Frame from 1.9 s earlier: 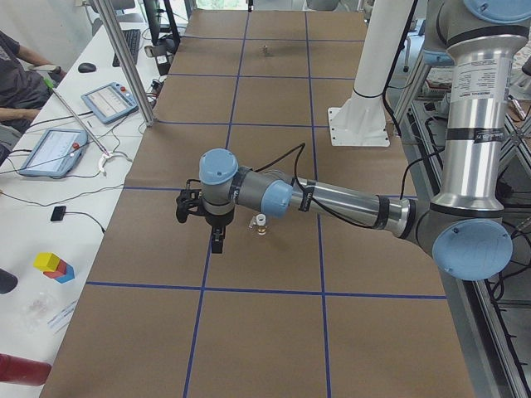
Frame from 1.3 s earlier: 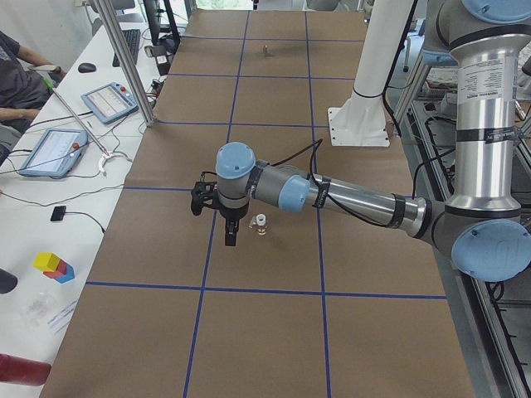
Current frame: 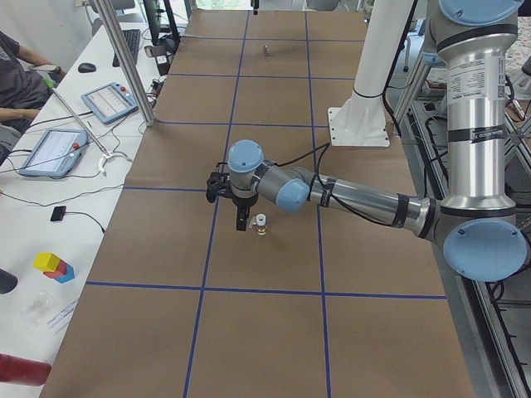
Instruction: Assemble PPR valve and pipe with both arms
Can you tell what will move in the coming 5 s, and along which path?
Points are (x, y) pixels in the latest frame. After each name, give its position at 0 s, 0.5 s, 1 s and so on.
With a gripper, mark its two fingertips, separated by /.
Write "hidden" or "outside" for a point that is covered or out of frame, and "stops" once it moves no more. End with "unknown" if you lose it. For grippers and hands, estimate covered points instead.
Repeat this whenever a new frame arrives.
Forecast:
white and brass PPR valve: (260, 224) (260, 224) (260, 224) (260, 224) (260, 224) (257, 212) (252, 183) (246, 153) (247, 128) (249, 113) (251, 115)
robot's left gripper: (242, 228)/(246, 203) (252, 217)/(256, 196) (261, 226)/(264, 206) (262, 229)/(265, 209) (260, 230)/(263, 212) (260, 224)/(262, 215) (254, 202)/(255, 194) (245, 145)/(245, 138) (248, 116)/(248, 110) (252, 110)/(252, 106) (254, 112)/(254, 107)

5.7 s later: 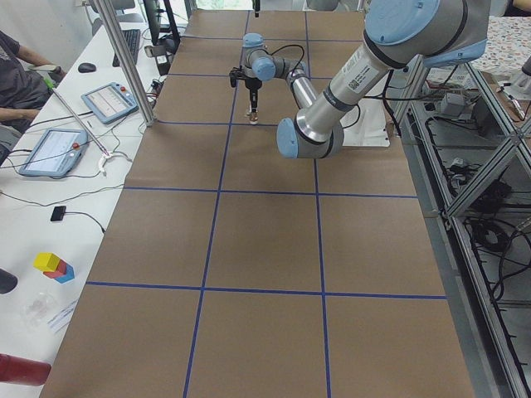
robot's left gripper: (254, 113)/(254, 108) (253, 114)/(253, 109) (253, 114)/(253, 109) (252, 115)/(252, 110) (252, 114)/(252, 105) (252, 117)/(252, 106) (254, 122)/(254, 110) stops
robot's right gripper: (258, 19)/(256, 11) (258, 19)/(256, 11) (258, 19)/(256, 11) (258, 19)/(256, 11) (258, 20)/(256, 13) (260, 32)/(258, 25) (263, 45)/(263, 39) (265, 50)/(265, 43) (266, 52)/(266, 46) stops

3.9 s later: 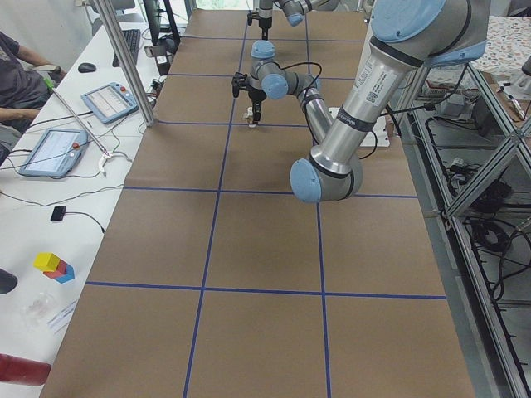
small metal pipe fitting: hidden hidden hidden (251, 46) (250, 63) (249, 81) (249, 94) (250, 98) stops
robot's left gripper: (255, 124)/(254, 113) (255, 125)/(255, 113) (255, 124)/(255, 112) (251, 136)/(253, 124) (246, 166)/(250, 152) (242, 186)/(248, 172) (241, 192)/(248, 176) stops
robot's right gripper: (266, 52)/(266, 46) (266, 52)/(266, 48) (266, 51)/(266, 49) (253, 50)/(253, 47) (240, 66)/(242, 64) (244, 89)/(246, 87) (250, 98)/(252, 95) (251, 101)/(253, 98) stops

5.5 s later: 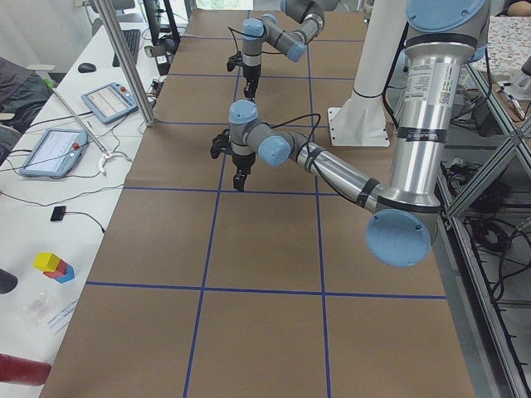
robot's left gripper: (241, 190)/(247, 175) (240, 190)/(247, 174) (240, 189)/(247, 174) (241, 189)/(248, 173) (242, 188)/(248, 172) (242, 188)/(248, 172) (236, 191)/(243, 174) (220, 209)/(230, 190) (203, 240)/(218, 218) (198, 260)/(214, 236) (197, 261)/(213, 237)
robot's right gripper: (251, 104)/(252, 101) (251, 104)/(252, 101) (251, 104)/(252, 101) (250, 105)/(252, 101) (248, 107)/(253, 98) (247, 104)/(252, 96) (245, 76)/(251, 68) (245, 49)/(247, 40) (248, 28)/(248, 19) (252, 15)/(251, 9) (252, 13)/(251, 7)

